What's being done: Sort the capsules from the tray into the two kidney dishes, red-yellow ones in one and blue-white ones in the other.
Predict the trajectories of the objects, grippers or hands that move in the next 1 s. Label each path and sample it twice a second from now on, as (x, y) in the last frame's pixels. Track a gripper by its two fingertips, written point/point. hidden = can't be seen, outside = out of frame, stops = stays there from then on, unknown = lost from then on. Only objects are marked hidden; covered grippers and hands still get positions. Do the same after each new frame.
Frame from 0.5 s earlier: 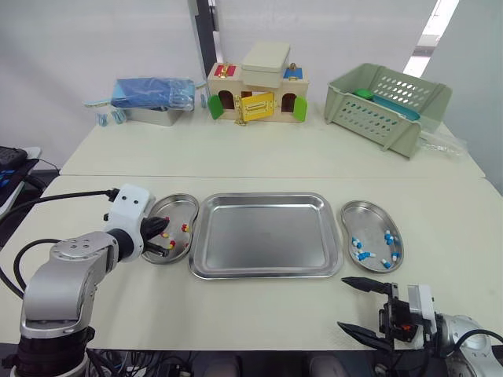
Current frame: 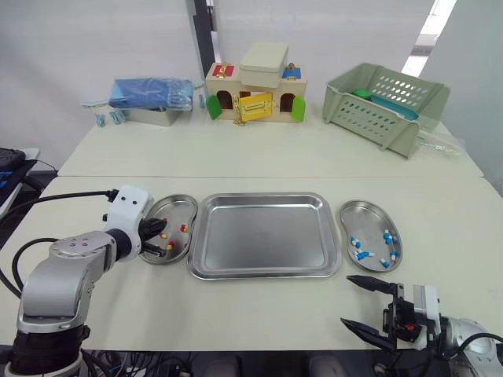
red-yellow capsule: (165, 221) (182, 236) (181, 236)
left gripper: (165, 220)/(167, 223) (178, 231)/(181, 232) (126, 204)/(159, 221)
right gripper: (347, 276)/(340, 318) (347, 276)/(341, 317) (370, 258)/(365, 295)

